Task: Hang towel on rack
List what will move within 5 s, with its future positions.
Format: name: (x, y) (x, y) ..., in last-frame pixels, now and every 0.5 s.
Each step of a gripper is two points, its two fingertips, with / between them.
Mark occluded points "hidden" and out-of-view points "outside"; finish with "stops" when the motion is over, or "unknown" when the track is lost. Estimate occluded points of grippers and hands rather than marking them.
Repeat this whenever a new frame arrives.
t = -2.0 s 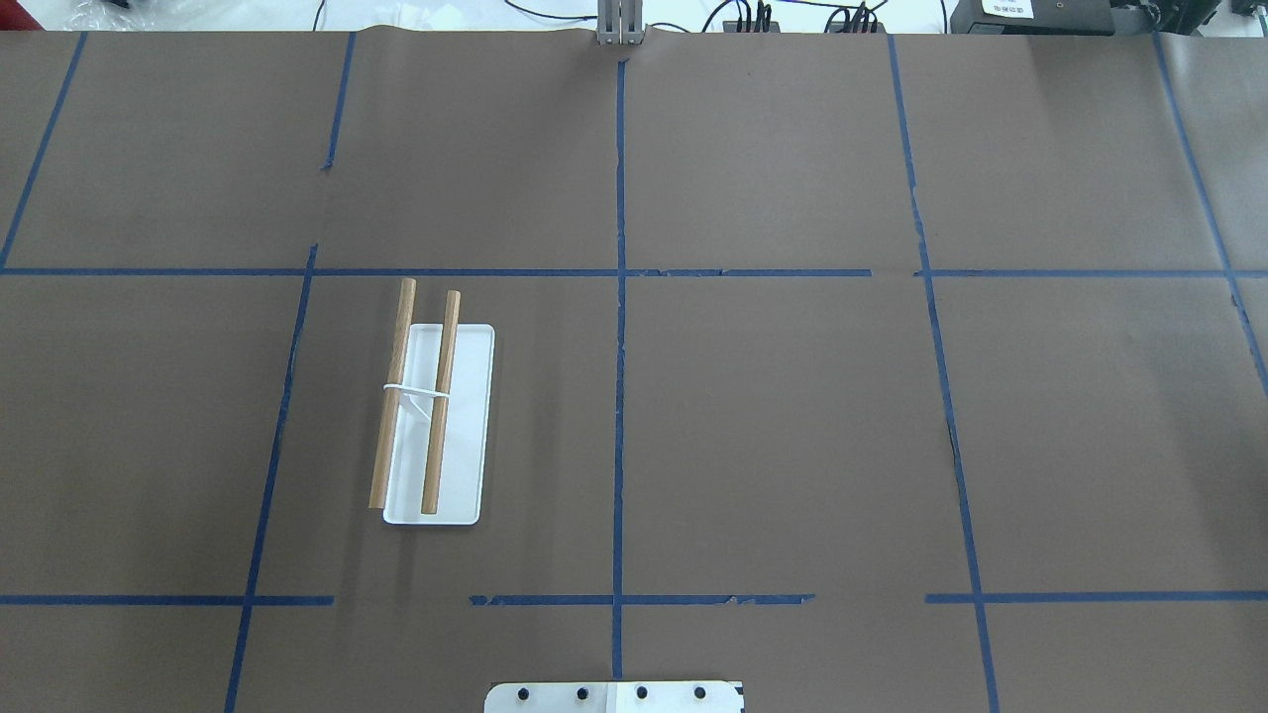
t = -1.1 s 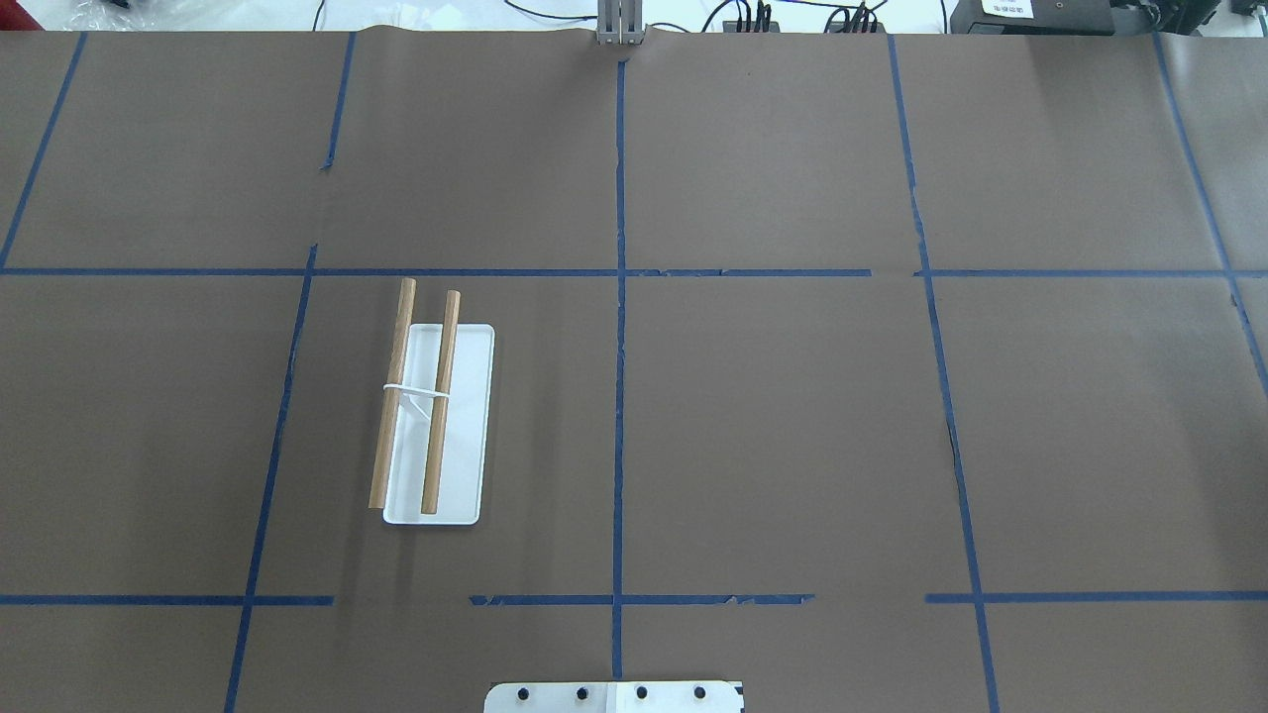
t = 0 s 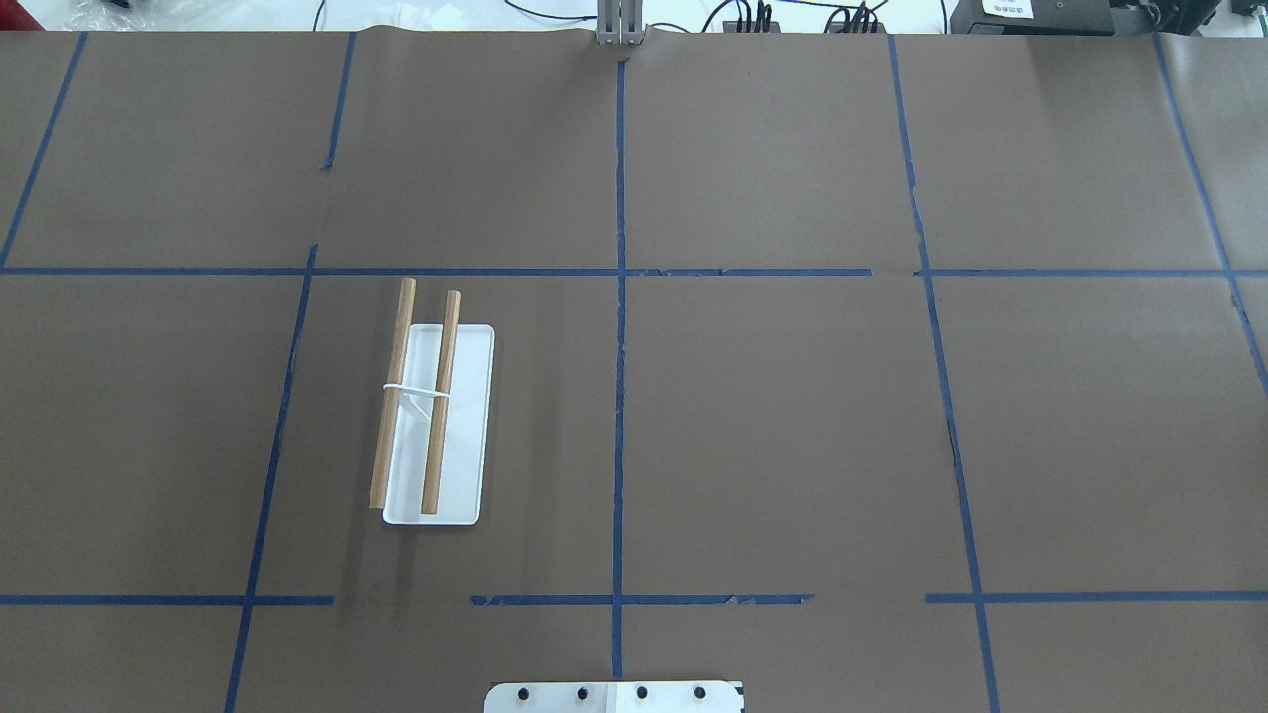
purple towel: hidden hidden hidden (1252, 273) (1201, 234) (1019, 201) (891, 190) (801, 214) (721, 248) (641, 282) (603, 297)
robot's left gripper: outside outside outside outside outside outside/(56, 101) (214, 140)/(286, 107) (430, 218)/(500, 157) (541, 263)/(602, 197) (562, 273)/(613, 209) (583, 258)/(601, 237)
robot's right gripper: outside outside outside outside outside (1068, 184)/(1071, 181) (910, 170)/(914, 166) (774, 204)/(778, 200) (674, 263)/(679, 259) (652, 278)/(656, 274) (649, 278)/(653, 274)

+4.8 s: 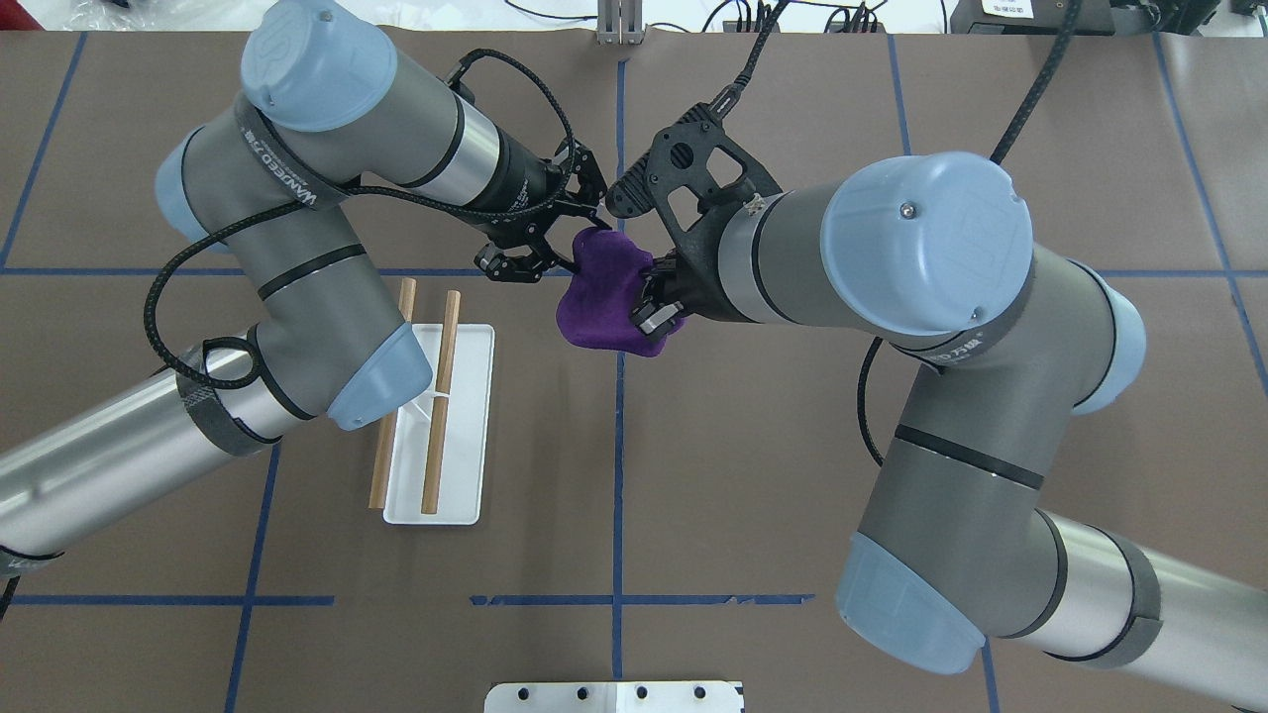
purple towel: (614, 293) (584, 303) (554, 313) (515, 345) (479, 370) (461, 369) (442, 369) stops
robot's left gripper: (573, 267)/(609, 223) (589, 248)/(591, 246) (558, 262)/(560, 260) (482, 296)/(483, 295) (376, 333)/(378, 332) (303, 347)/(305, 346) (272, 350)/(314, 342) (135, 299)/(208, 309) outside outside outside
robot's right gripper: (649, 279)/(653, 274) (650, 279)/(655, 274) (662, 315)/(701, 278) (737, 317)/(808, 267) (791, 290)/(862, 246) (842, 273)/(908, 227) (872, 264)/(938, 220) (1022, 245)/(1086, 202) (1255, 271)/outside outside outside

